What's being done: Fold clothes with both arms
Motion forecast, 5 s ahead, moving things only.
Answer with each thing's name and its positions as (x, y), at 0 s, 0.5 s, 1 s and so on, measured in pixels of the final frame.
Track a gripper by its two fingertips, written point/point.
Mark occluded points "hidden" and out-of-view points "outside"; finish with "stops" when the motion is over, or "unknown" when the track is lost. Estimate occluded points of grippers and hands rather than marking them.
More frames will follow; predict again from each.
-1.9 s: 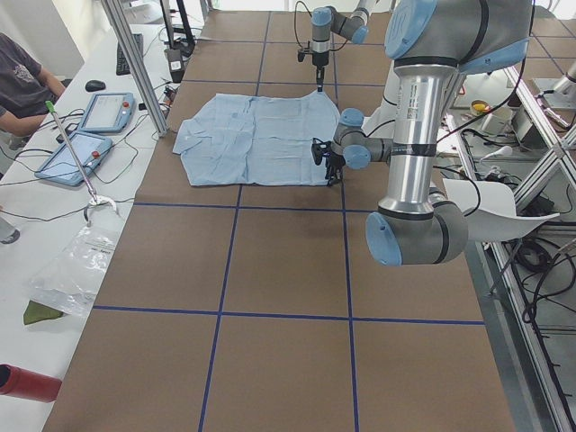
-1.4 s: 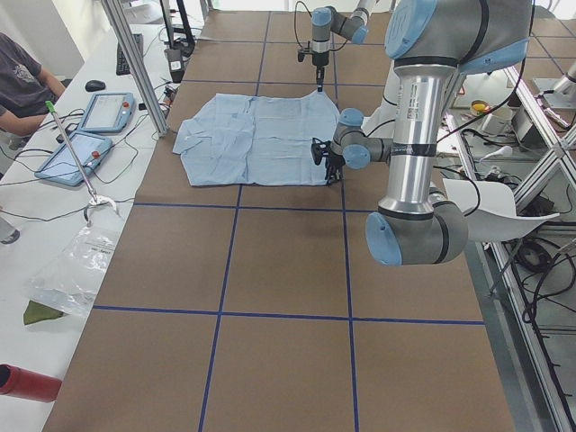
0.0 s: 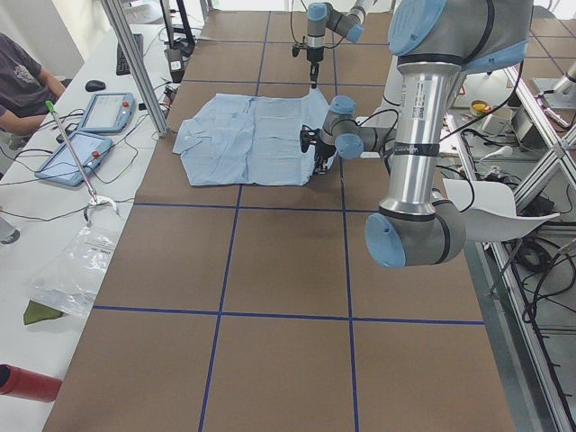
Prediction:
light blue shirt: (256, 139) (251, 139) (250, 139) (248, 139) (244, 139) (240, 139) (235, 139) (230, 140) (225, 140) stops
robot's left gripper: (315, 174)/(315, 174) (312, 176)/(312, 176) (314, 177)/(314, 177) (314, 174)/(314, 174) (307, 164)/(307, 164) (291, 158)/(291, 158) (267, 147)/(267, 147) (242, 147)/(242, 147) (221, 157)/(222, 157) (212, 159)/(212, 159) (205, 164)/(205, 163)
robot's right gripper: (314, 89)/(314, 89) (311, 86)/(311, 86) (310, 85)/(310, 85) (305, 80)/(305, 80) (303, 78)/(303, 78) (297, 73)/(297, 73) (276, 70)/(276, 70) (254, 70)/(254, 70) (235, 71)/(235, 71) (222, 73)/(222, 73) (219, 76)/(219, 76)

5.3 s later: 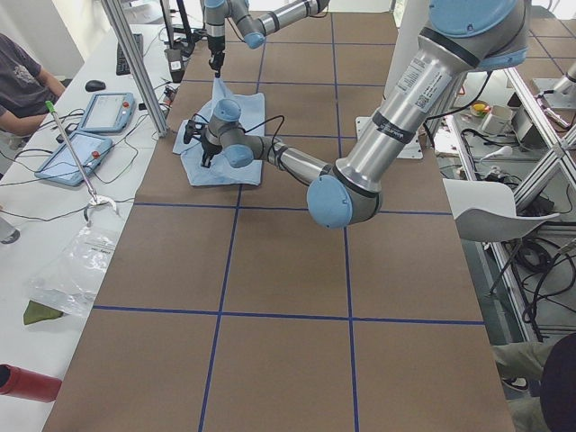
light blue shirt: (222, 140) (222, 141) (222, 141) (222, 141) (222, 141) (222, 141) (222, 141) (224, 140) (227, 137) (249, 126) (270, 118)
robot's left gripper: (204, 165)/(204, 165) (204, 161)/(204, 161) (203, 169)/(206, 157) (202, 171)/(207, 153) (206, 169)/(210, 150) stops
robot's right gripper: (219, 78)/(219, 78) (218, 79)/(218, 79) (218, 81)/(219, 79) (221, 84)/(226, 78) (243, 92)/(248, 85) (257, 96)/(261, 88) (261, 98)/(264, 93) (263, 97)/(263, 97) (268, 91)/(268, 91) (293, 82)/(293, 82) (335, 84)/(335, 84)

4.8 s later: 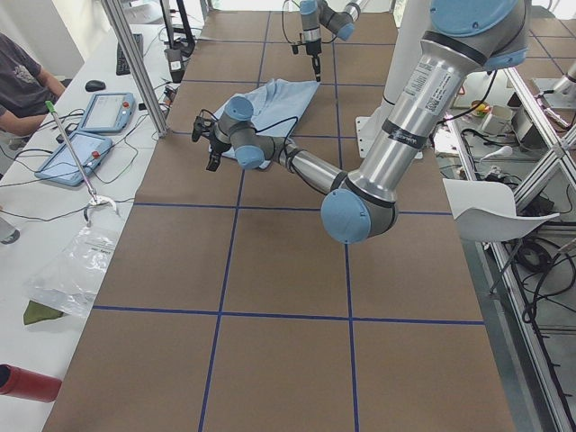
light blue shirt: (265, 119) (276, 117) (288, 116) (297, 115) stops
robot's left gripper: (209, 169)/(213, 150) (210, 170)/(214, 151) (217, 168)/(220, 148) (249, 155)/(247, 135) (275, 151)/(269, 134) (280, 159)/(274, 144) (281, 161)/(275, 146) (282, 163)/(276, 149) (282, 161)/(278, 151) (281, 156)/(281, 155) (278, 154)/(278, 154)
robot's right gripper: (318, 82)/(318, 82) (352, 84)/(352, 84) (354, 83)/(352, 82) (327, 73)/(323, 70) (312, 73)/(309, 69) stops

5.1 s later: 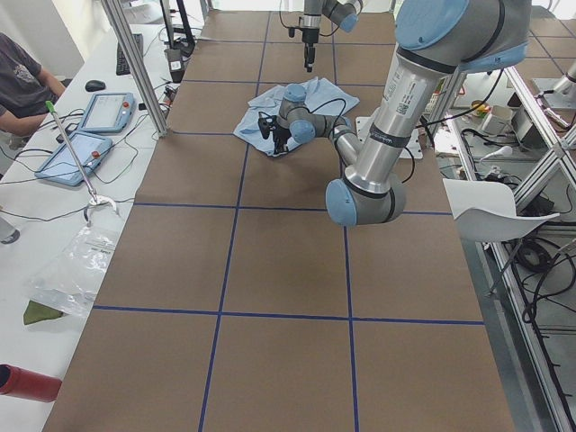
light blue shirt: (295, 114) (283, 118) (270, 121) (261, 124) stops
robot's left gripper: (276, 153)/(276, 153) (246, 150)/(246, 150) (212, 145)/(212, 145) (201, 136)/(201, 136) (200, 137)/(200, 130) (207, 144)/(208, 125) (225, 155)/(225, 135) (252, 147)/(251, 127) (262, 147)/(262, 127) (264, 148)/(264, 128) (267, 147)/(267, 127)
robot's right gripper: (309, 73)/(307, 69) (308, 72)/(306, 68) (308, 73)/(305, 68) (306, 72)/(304, 68) (304, 72)/(302, 67) (302, 75)/(300, 70) (302, 89)/(300, 81) (307, 109)/(303, 99) (308, 116)/(304, 104) stops

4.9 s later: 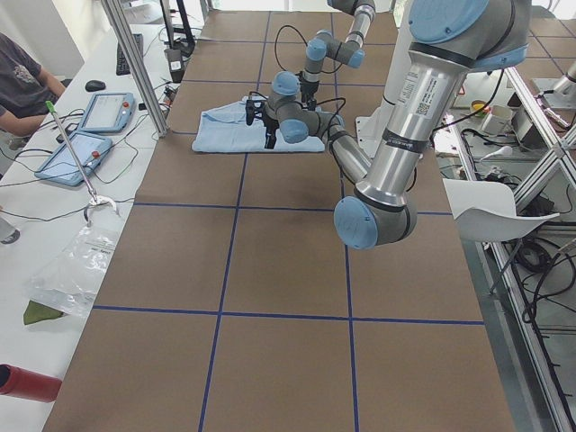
robot's left gripper: (267, 147)/(266, 127) (272, 146)/(271, 126) (273, 144)/(272, 124) (273, 142)/(272, 122) (273, 144)/(272, 124) (273, 145)/(272, 125) (273, 144)/(272, 125) (273, 141)/(272, 121) (273, 138)/(273, 118) (287, 135)/(285, 116) (314, 139)/(309, 121)
robot's right gripper: (309, 116)/(303, 104) (305, 109)/(299, 97) (309, 98)/(304, 86) (302, 97)/(297, 85) (289, 113)/(282, 100) (284, 115)/(277, 102) (282, 112)/(275, 99) (276, 101)/(268, 88) (269, 89)/(263, 76) (272, 85)/(265, 74) (282, 77)/(277, 68)

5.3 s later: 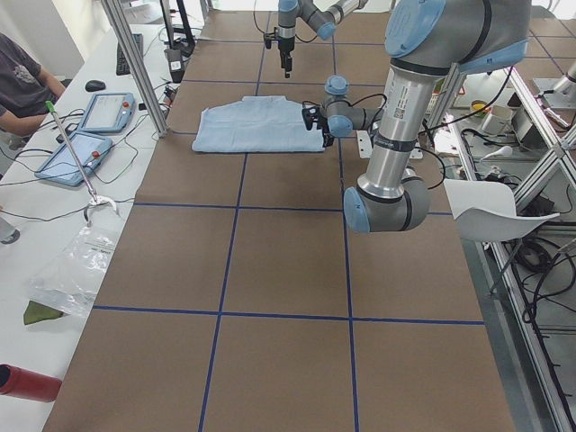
robot's left gripper: (324, 146)/(319, 129) (325, 152)/(320, 137) (324, 152)/(320, 139) (324, 152)/(320, 139) (323, 151)/(320, 140) (323, 151)/(319, 140) (321, 150)/(318, 141) stops
robot's right gripper: (287, 78)/(283, 69) (291, 80)/(287, 71) (291, 80)/(287, 71) (291, 80)/(288, 71) (291, 80)/(288, 71) (291, 80)/(288, 71) (291, 80)/(287, 71) (291, 80)/(288, 71) (291, 81)/(288, 72) (294, 84)/(291, 75) (302, 94)/(303, 86)

